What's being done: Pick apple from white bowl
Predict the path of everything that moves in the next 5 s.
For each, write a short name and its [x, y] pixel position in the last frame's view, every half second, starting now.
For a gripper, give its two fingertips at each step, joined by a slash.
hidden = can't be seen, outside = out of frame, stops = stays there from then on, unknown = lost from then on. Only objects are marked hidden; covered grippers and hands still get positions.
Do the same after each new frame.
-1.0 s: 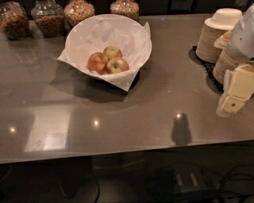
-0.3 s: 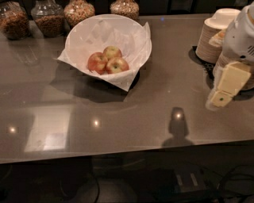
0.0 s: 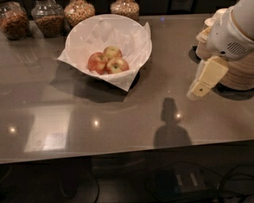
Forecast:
robot gripper: [193, 98]/[190, 94] [174, 88]/[172, 84] [154, 77]/[152, 74] [140, 75]/[139, 71] [127, 73]/[126, 68] [118, 70]/[118, 65] [118, 67]/[118, 62] [119, 64]/[119, 58] [117, 67]/[117, 59] [115, 69]/[116, 60] [113, 72]/[114, 61]

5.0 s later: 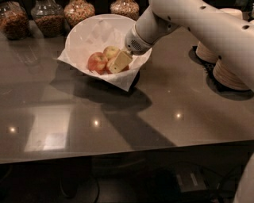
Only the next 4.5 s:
red-yellow apple: [117, 67] [117, 67] [117, 67] [117, 67] [117, 67] [117, 67] [117, 67] [115, 64] [114, 58] [115, 52]
robot gripper: [113, 72]/[114, 61] [111, 73]/[113, 62] [110, 74]/[113, 63] [110, 74]/[112, 63] [109, 74]/[112, 64] [109, 74]/[111, 64] [109, 74]/[111, 64] [107, 72]/[110, 61] [106, 67]/[109, 56] [108, 61]/[111, 50]

